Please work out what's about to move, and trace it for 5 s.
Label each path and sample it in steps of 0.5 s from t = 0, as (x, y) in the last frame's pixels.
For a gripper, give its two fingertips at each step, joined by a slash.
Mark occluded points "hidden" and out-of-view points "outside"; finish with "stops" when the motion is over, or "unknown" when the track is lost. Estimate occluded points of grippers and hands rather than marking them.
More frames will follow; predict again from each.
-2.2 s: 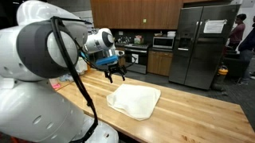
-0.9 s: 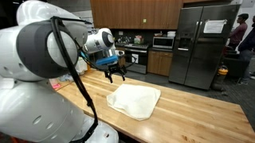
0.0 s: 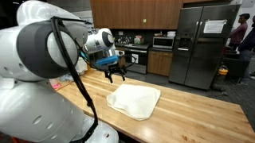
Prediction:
gripper: (124, 81)/(113, 83) (124, 81)/(113, 83) (124, 81)/(113, 83) (122, 81)/(111, 83) (119, 80)/(109, 81) (117, 76)/(107, 76) (115, 73)/(106, 73) (115, 74)/(106, 73) (114, 74)/(106, 74) (117, 76)/(109, 75) (119, 78)/(112, 78)

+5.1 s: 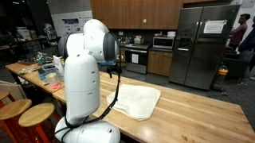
gripper: (119, 79)/(112, 78) (119, 79)/(111, 79) (121, 79)/(113, 79) (124, 82)/(117, 81) (124, 85)/(116, 83) (122, 86)/(115, 84) (121, 84)/(115, 82) (125, 84)/(119, 82) (126, 85)/(121, 84) (126, 87)/(122, 86) (125, 87)/(124, 87)

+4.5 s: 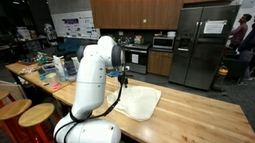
white cloth: (135, 102) (135, 103) (135, 103) (130, 99) (125, 94) (123, 91) (126, 92) (136, 96) (145, 101) (147, 104) (148, 104)
gripper: (126, 87)/(122, 86) (125, 87)/(124, 87) (123, 87)/(123, 87) (118, 83)/(118, 83) (115, 75)/(115, 75) (117, 70)/(117, 70) (125, 71)/(125, 71) (139, 77)/(139, 77) (150, 81)/(150, 81) (156, 93)/(156, 93) (159, 101)/(158, 99)

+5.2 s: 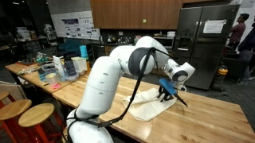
white cloth: (148, 104) (148, 104) (148, 104) (148, 104) (148, 104) (143, 104) (133, 104) (130, 103) stops
gripper: (161, 101)/(158, 98) (166, 99)/(159, 92) (168, 97)/(161, 89) (166, 99)/(160, 92) (163, 100)/(156, 95) (155, 102)/(148, 97) (142, 100)/(135, 95) (139, 94)/(130, 90) (149, 90)/(140, 86) (152, 93)/(142, 88) (152, 93)/(142, 88)

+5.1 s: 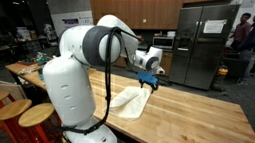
gripper: (152, 93)/(142, 88) (156, 92)/(146, 87) (158, 92)/(148, 87) (160, 93)/(150, 88) (159, 93)/(149, 88) (158, 94)/(148, 89) (156, 94)/(146, 89) (156, 93)/(146, 89) (156, 94)/(147, 90) (156, 95)/(147, 91) (156, 97)/(147, 92)

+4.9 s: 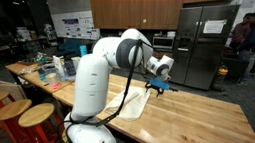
gripper: (156, 96)/(147, 92) (156, 98)/(146, 94) (155, 99)/(146, 94) (155, 100)/(146, 94) (155, 101)/(145, 95) (153, 101)/(146, 97) (150, 100)/(147, 97) (146, 98)/(144, 97) (146, 98)/(142, 96) (152, 97)/(144, 92) (153, 98)/(144, 93)

